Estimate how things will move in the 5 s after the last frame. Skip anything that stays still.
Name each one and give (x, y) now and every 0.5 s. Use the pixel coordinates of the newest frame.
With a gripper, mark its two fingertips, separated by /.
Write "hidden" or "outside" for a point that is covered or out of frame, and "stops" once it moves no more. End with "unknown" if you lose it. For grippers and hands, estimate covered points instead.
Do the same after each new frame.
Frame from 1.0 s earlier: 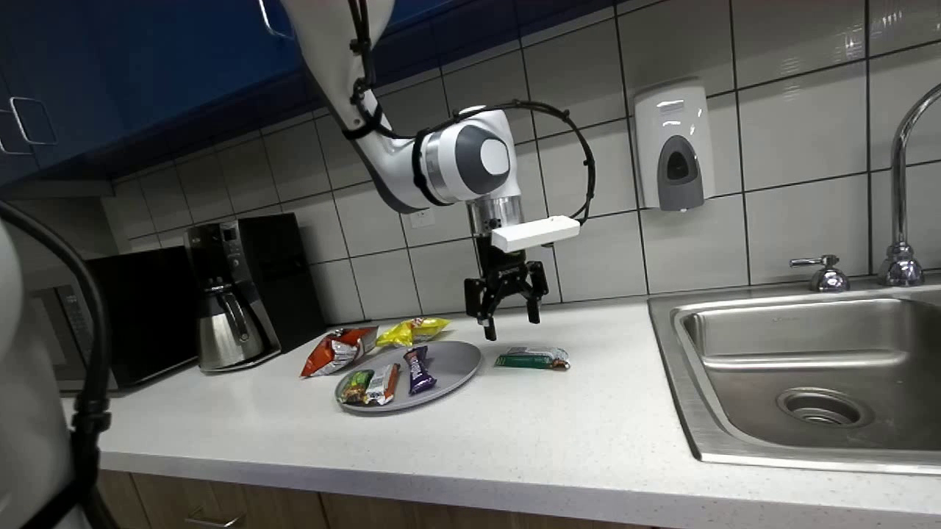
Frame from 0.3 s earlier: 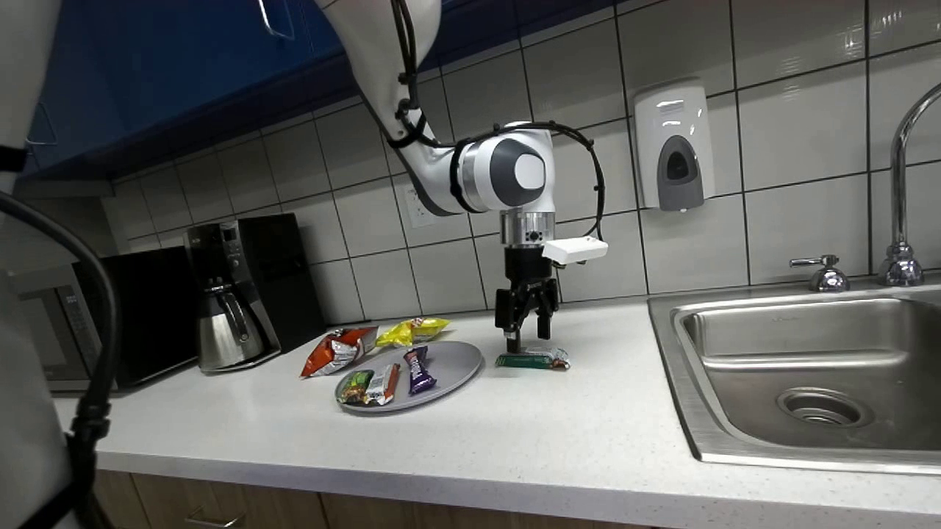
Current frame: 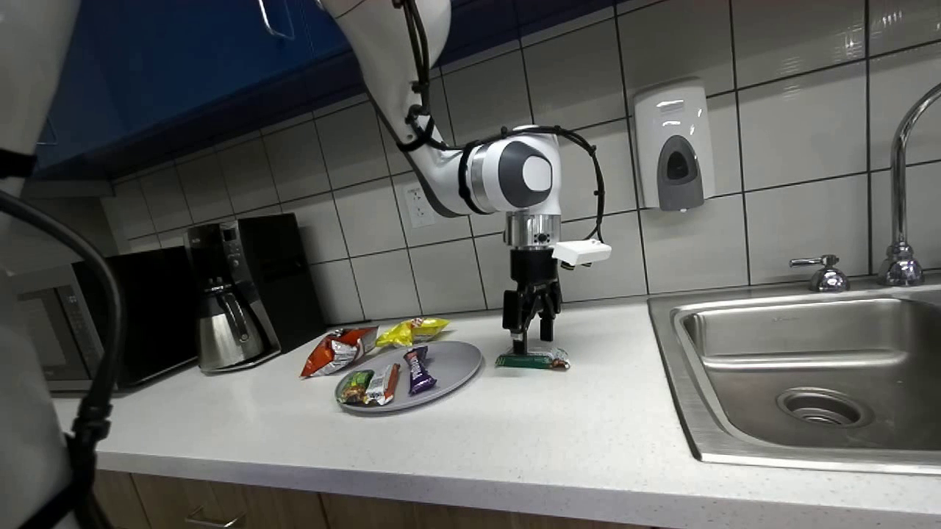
green and silver snack bar: (532, 359) (532, 359) (532, 359) (533, 359) (534, 359) (536, 354) (526, 335) (504, 326) (474, 330) (454, 346) (445, 358)
gripper: (545, 342)/(523, 356) (548, 343)/(528, 357) (545, 345)/(526, 359) (545, 346)/(525, 361) (542, 352)/(530, 362) (542, 353)/(533, 360) (534, 332)/(524, 340) (514, 323)/(501, 330) (481, 327)/(467, 333) (459, 342)/(443, 348) (455, 355)/(433, 363)

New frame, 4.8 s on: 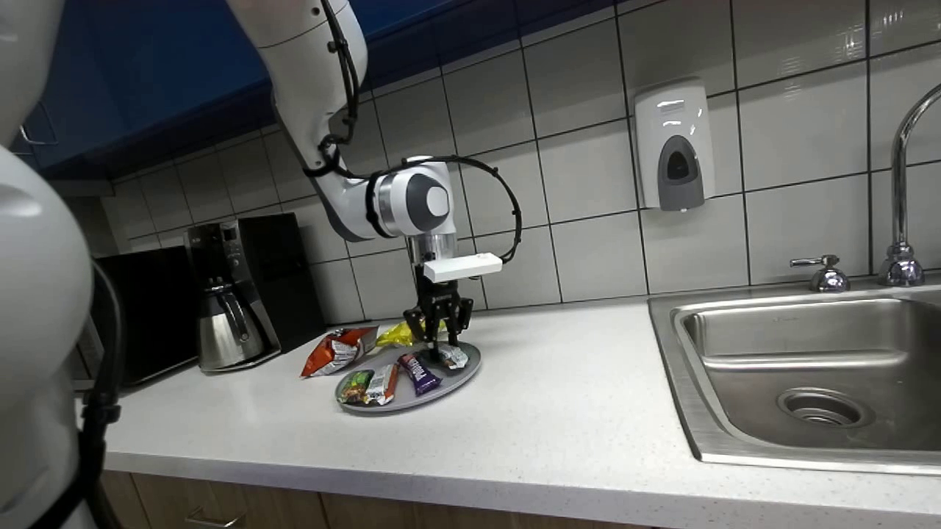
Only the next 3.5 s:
gripper: (453, 353)/(437, 359) (460, 345)/(427, 357) (466, 320)/(427, 334) (467, 307)/(425, 322) (440, 308)/(394, 325) (406, 307)/(358, 324) (391, 307)/(341, 324) (393, 314)/(341, 331)

